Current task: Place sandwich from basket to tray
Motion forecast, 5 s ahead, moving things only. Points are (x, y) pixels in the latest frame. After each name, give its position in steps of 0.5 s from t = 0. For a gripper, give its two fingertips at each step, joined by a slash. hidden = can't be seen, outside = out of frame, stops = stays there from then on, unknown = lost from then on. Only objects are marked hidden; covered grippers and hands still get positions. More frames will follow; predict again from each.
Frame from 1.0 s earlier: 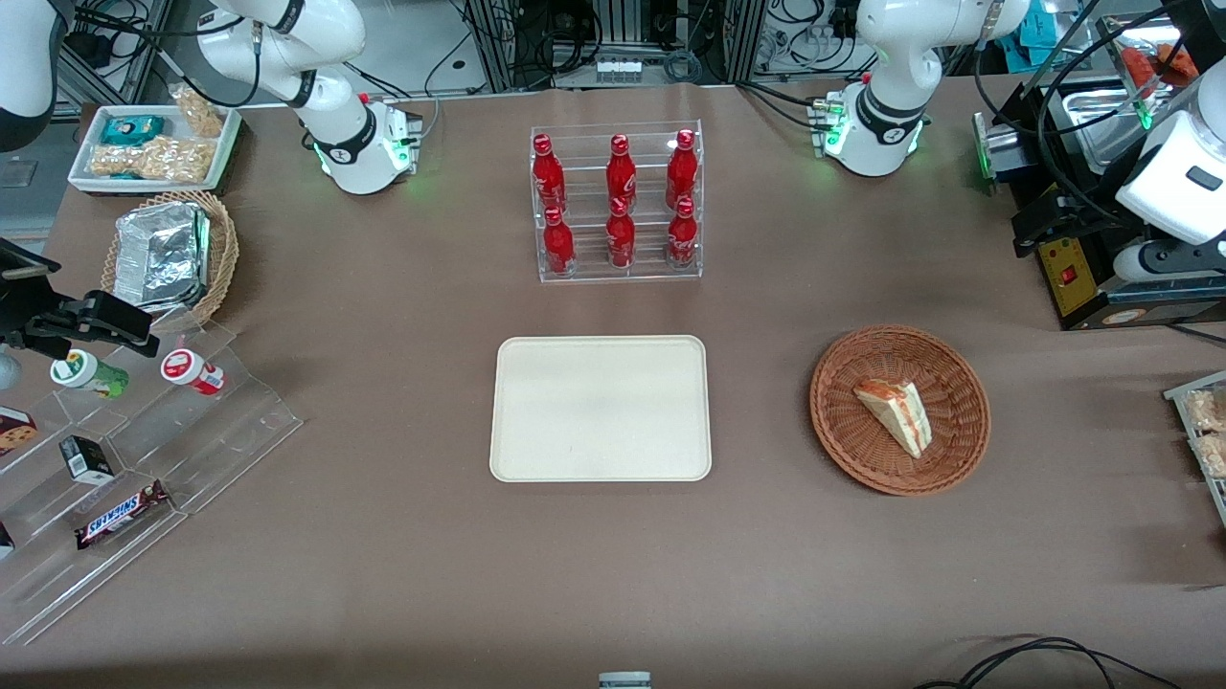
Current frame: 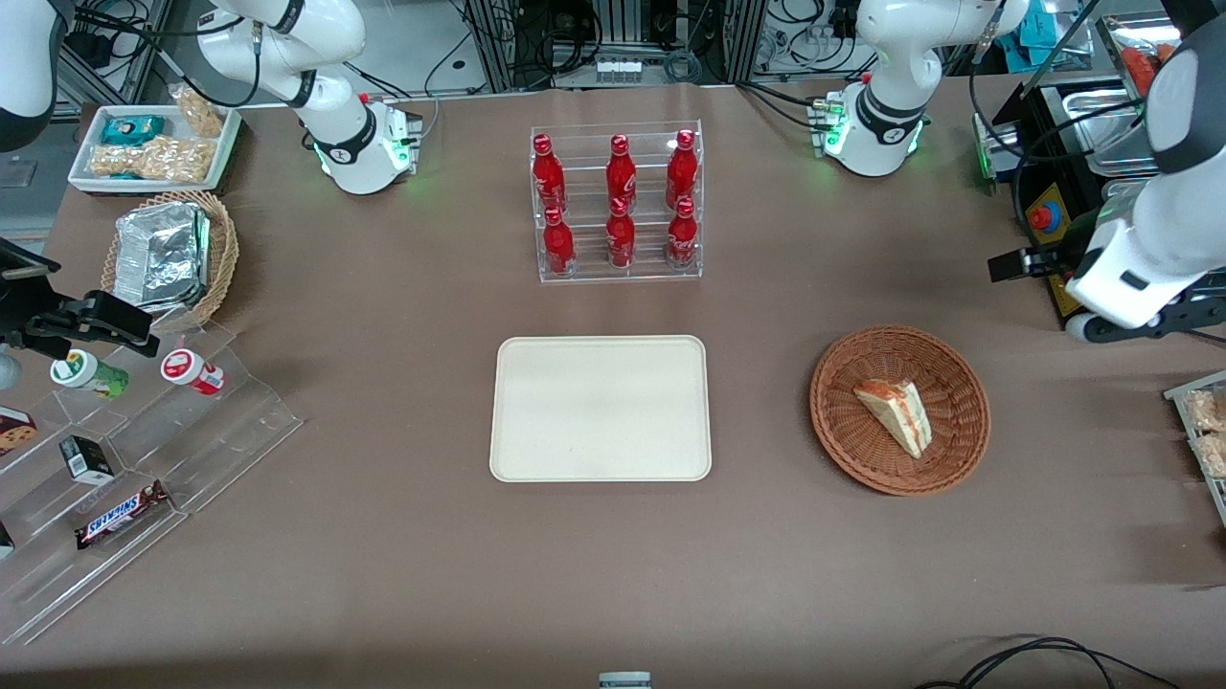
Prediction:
triangular sandwich: (896, 413) (896, 413) (896, 413) (896, 413) (896, 413) (851, 413) (803, 412) (755, 412) (686, 412) (614, 413) (608, 416)
gripper: (998, 273)/(1072, 260) (982, 327)/(1046, 311) (952, 377)/(1005, 351) (920, 414)/(958, 376) (891, 427)/(924, 390) (887, 414)/(906, 386) (891, 406)/(898, 398) (757, 377)/(765, 373) (647, 391)/(655, 390) (610, 391)/(621, 389) (605, 419)/(650, 407)

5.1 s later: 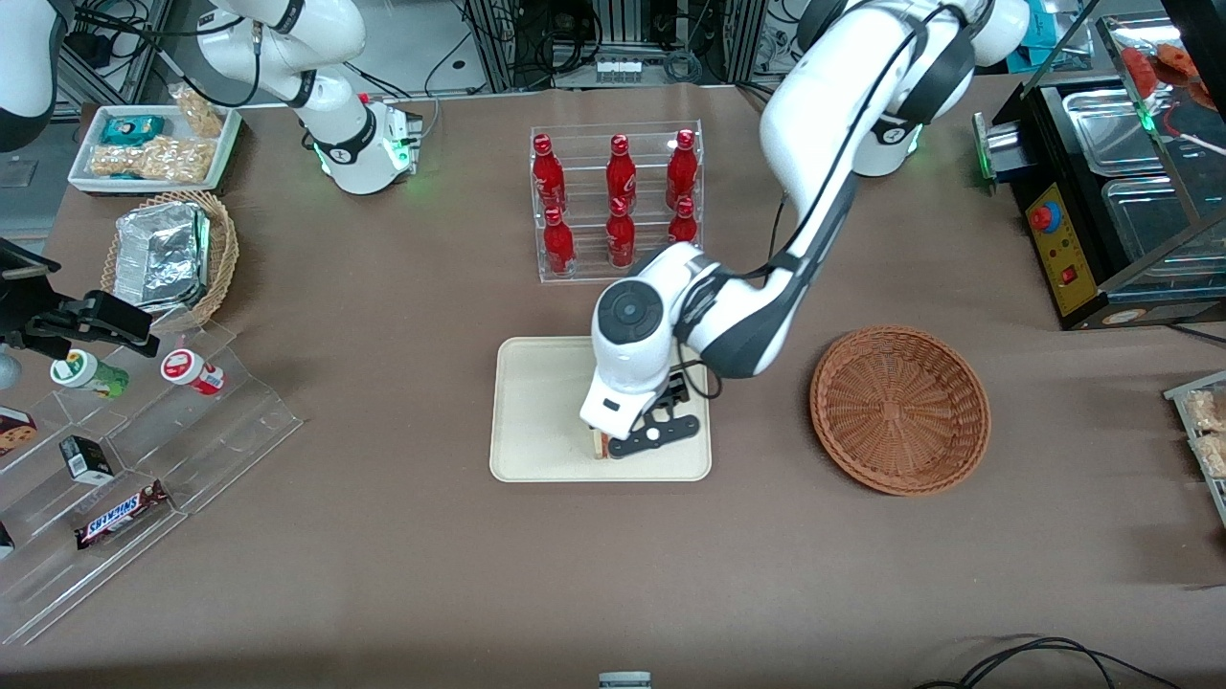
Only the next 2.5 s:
gripper: (612, 426)/(665, 410) (714, 429)/(774, 404) (864, 379)/(928, 352) (896, 345)/(962, 317) (1021, 273)/(1096, 254) (1030, 240)/(1109, 224)

